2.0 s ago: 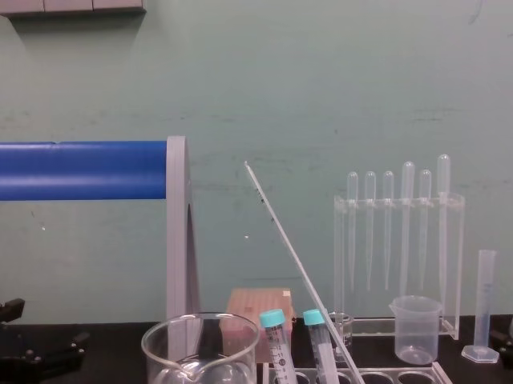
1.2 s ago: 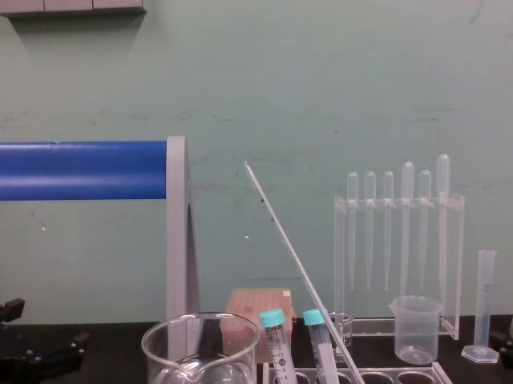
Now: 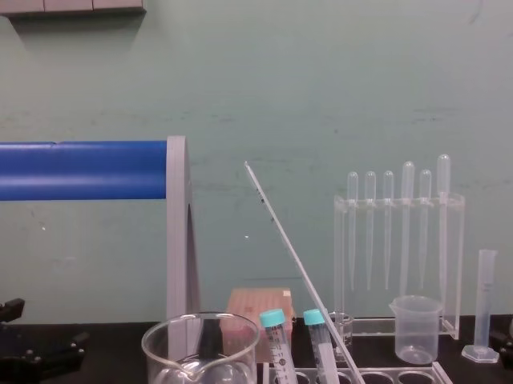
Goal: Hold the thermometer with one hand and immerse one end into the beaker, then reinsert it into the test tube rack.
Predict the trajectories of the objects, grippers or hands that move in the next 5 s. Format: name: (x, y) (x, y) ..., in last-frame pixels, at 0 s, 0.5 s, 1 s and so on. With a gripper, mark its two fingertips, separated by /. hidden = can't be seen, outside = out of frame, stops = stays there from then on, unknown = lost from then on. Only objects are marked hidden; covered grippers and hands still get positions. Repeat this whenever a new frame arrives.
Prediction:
glass thermometer: (323, 310) (323, 310) (323, 310) (323, 310) (323, 310) (323, 310) (325, 309) (324, 290) (303, 241) (260, 188) (218, 135)
right gripper: (493, 339)/(511, 325) (434, 258)/(482, 247) (305, 229)/(348, 215) (244, 237)/(291, 219) (235, 243)/(282, 224) (242, 240)/(275, 227) (256, 235)/(267, 230) (260, 211)/(266, 209) (248, 150)/(254, 150) (216, 82)/(222, 85) (183, 15)/(189, 19)

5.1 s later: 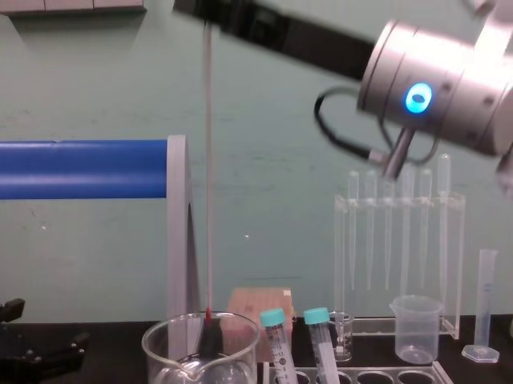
glass thermometer: (209, 124) (200, 222) (195, 245) (192, 250) (191, 254) (191, 254) (192, 253) (192, 253) (192, 254) (192, 255) (195, 225)
right gripper: (176, 2)/(183, 6) (162, 118)/(168, 119) (157, 150)/(163, 149) (153, 157)/(159, 156) (150, 162)/(156, 161) (150, 162)/(156, 161) (154, 160)/(160, 159) (154, 161)/(161, 160) (154, 161)/(161, 160) (155, 162)/(161, 161) (157, 130)/(163, 129)

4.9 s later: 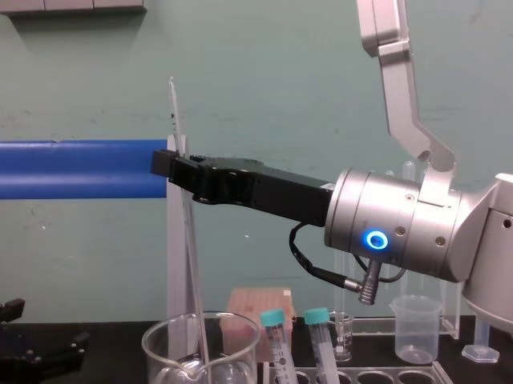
glass thermometer: (192, 255) (205, 102) (272, 137) (339, 172) (372, 208) (357, 249) (350, 280) (348, 289) (339, 299) (330, 308) (328, 310)
right gripper: (154, 162)/(160, 161) (169, 0)/(176, 0) (235, 32)/(241, 33) (302, 65)/(307, 66) (334, 106)/(339, 107) (316, 160)/(321, 159) (305, 196)/(311, 194) (301, 201)/(313, 198) (297, 199)/(323, 193) (293, 196)/(334, 188) (359, 245)/(400, 235)

